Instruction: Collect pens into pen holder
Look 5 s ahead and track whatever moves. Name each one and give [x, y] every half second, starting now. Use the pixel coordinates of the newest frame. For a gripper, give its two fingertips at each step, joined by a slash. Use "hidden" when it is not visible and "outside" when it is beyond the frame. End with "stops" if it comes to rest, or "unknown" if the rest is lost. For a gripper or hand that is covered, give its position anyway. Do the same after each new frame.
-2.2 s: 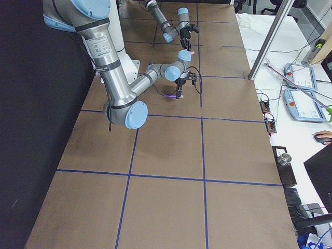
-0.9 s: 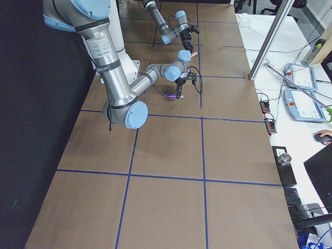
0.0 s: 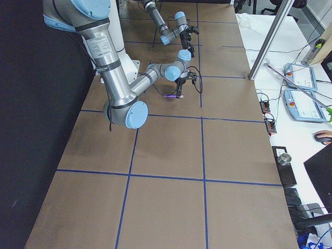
purple pen: [174, 96] [174, 96] [174, 96] [174, 96] [174, 96] [174, 96] [174, 96] [174, 96] [173, 95] [174, 94] [177, 91]
robot's left gripper: [193, 58]/[189, 56] [197, 53]/[192, 51] [198, 42]/[194, 41] [198, 28]/[197, 30] [206, 12]/[205, 16] [212, 1]/[210, 6] outside/[211, 4] outside/[212, 2] outside/[212, 2] outside outside

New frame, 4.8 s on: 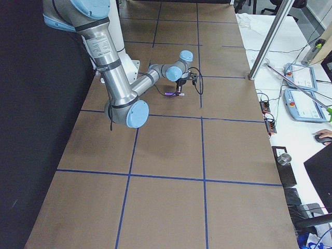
purple pen: [175, 94] [180, 86] [183, 75] [185, 67] [187, 60] [189, 54] [188, 54] [187, 55] [186, 56] hidden hidden
robot's left gripper: outside outside/[209, 1] [205, 2]/[204, 6] stops
robot's right gripper: [177, 93]/[177, 95] [182, 85]/[182, 87] [185, 75]/[185, 77] [186, 64]/[186, 66] [191, 57]/[191, 59] [191, 51]/[192, 53] [188, 55]/[188, 56] [187, 53]/[188, 54] [187, 54]/[188, 56] [188, 54]/[189, 56] [191, 51]/[195, 59]

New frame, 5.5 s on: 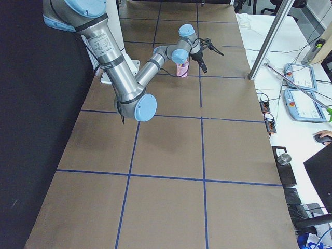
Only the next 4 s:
robot's left gripper: [203, 3]/[202, 7] [202, 3]/[201, 7] [202, 1]/[201, 5] outside/[200, 4] [198, 1]/[197, 5] [195, 0]/[194, 4] outside/[187, 3] outside/[183, 3] outside/[183, 3]
robot's right gripper: [201, 65]/[206, 73] [202, 94]/[208, 104] [202, 132]/[209, 146] [200, 160]/[207, 177] [199, 166]/[205, 184] [192, 165]/[198, 184] [190, 163]/[195, 182] [190, 162]/[196, 180] [191, 161]/[197, 179]

